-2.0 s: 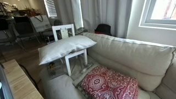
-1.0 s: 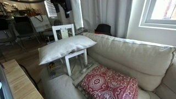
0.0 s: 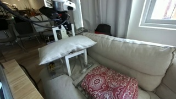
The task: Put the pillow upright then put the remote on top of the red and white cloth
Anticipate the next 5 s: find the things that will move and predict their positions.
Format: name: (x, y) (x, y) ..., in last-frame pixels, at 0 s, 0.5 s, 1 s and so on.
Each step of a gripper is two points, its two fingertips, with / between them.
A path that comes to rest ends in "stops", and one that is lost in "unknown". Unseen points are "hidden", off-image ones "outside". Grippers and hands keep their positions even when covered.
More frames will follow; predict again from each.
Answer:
white pillow: (65, 48) (65, 48) (65, 48) (65, 48) (65, 48) (65, 45) (63, 42) (59, 39) (55, 35) (55, 34) (56, 33)
gripper: (68, 34)/(60, 29) (70, 38)/(64, 31) (75, 46)/(69, 39) (74, 53)/(70, 45) (73, 51)/(71, 47) (72, 47)/(71, 46) (69, 39)/(68, 38) (64, 30)/(63, 29) (58, 23)/(57, 22) (58, 22)/(58, 22) (60, 22)/(59, 21)

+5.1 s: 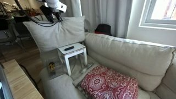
gripper: (60, 22)/(59, 21) (60, 21)/(59, 21) (60, 19)/(59, 18) (60, 20)/(59, 20) (55, 21)/(54, 21) (54, 22)/(50, 18) (57, 22)/(51, 16) (62, 23)/(57, 18) (65, 24)/(60, 19) (62, 25)/(58, 21) (62, 25)/(61, 23)

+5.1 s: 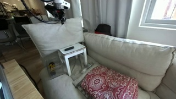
gripper: (63, 24)/(62, 23) (65, 22)/(64, 22) (63, 21)/(62, 21) (64, 23)/(63, 22) (60, 23)/(59, 22) (59, 23)/(56, 19) (61, 21)/(57, 16) (67, 23)/(62, 18) (68, 33)/(63, 29) (68, 37)/(62, 34) (66, 41)/(60, 38)

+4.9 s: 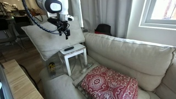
black remote: (69, 49) (69, 49) (69, 49) (69, 49) (69, 49) (70, 49) (74, 48) (78, 50) (80, 52) (82, 55) (87, 63)
gripper: (67, 39)/(61, 36) (67, 45)/(61, 42) (71, 49)/(65, 46) (71, 50)/(66, 47) (72, 50)/(68, 48) (71, 50)/(69, 49) (75, 48)/(73, 47) (80, 51)/(78, 49) (81, 53)/(79, 52) (82, 54)/(79, 52) (90, 64)/(87, 63)

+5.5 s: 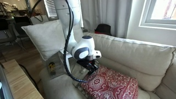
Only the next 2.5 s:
gripper: (94, 72)/(91, 70) (95, 74)/(91, 72) (98, 68)/(91, 64) (93, 61)/(85, 57) (83, 50)/(75, 47) (77, 41)/(69, 39)

